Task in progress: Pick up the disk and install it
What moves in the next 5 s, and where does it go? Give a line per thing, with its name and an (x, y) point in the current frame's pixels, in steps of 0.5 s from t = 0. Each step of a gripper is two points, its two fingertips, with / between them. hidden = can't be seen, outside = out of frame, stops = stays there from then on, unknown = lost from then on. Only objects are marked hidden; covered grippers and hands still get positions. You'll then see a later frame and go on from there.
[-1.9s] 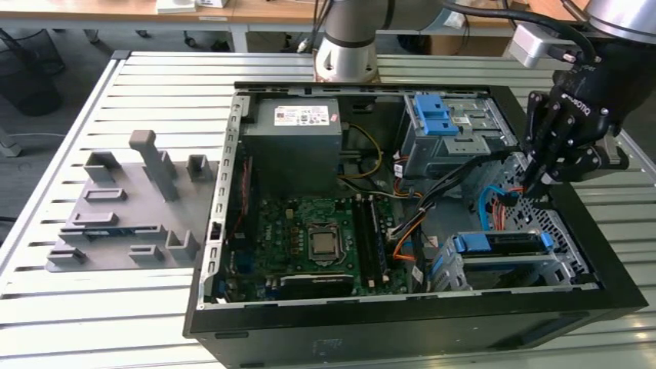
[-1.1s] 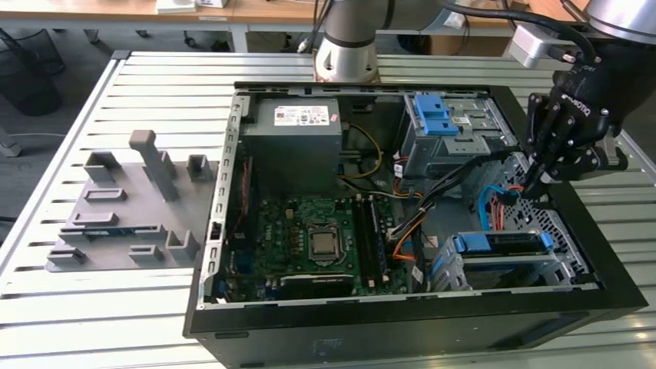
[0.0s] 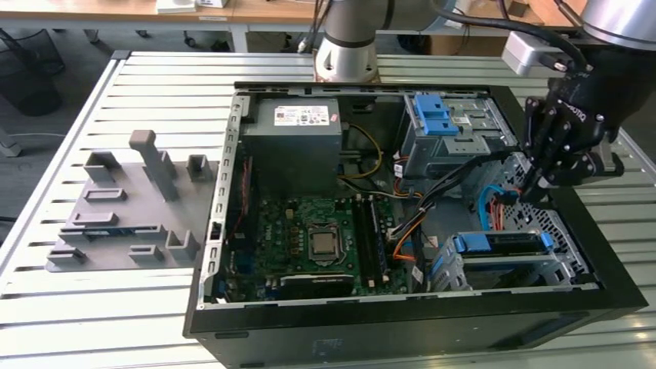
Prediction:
black power connector with red wires: (531, 195) (532, 198) (532, 202) (531, 205) (529, 206) (528, 205) (528, 205) (531, 212) (534, 217) stops
gripper: (530, 191)/(533, 195) (531, 194)/(533, 198) (532, 198)/(534, 202) (530, 201)/(533, 206) (529, 202)/(532, 206) (525, 196)/(528, 201) (527, 201)/(530, 205) (530, 207)/(533, 211) (534, 213)/(537, 218) stops

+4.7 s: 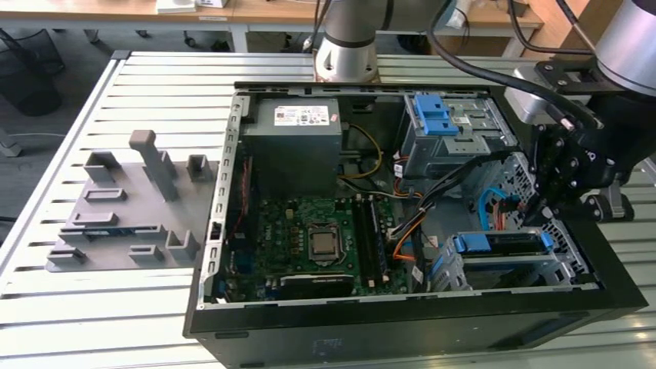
black power connector with red wires: (535, 219) (534, 222) (534, 225) (532, 226) (530, 227) (530, 228) (529, 229) stops
gripper: (534, 215)/(537, 220) (534, 217)/(536, 222) (534, 220)/(537, 225) (533, 221)/(535, 226) (531, 223)/(534, 228) (530, 224)/(533, 229) (528, 225)/(531, 230) stops

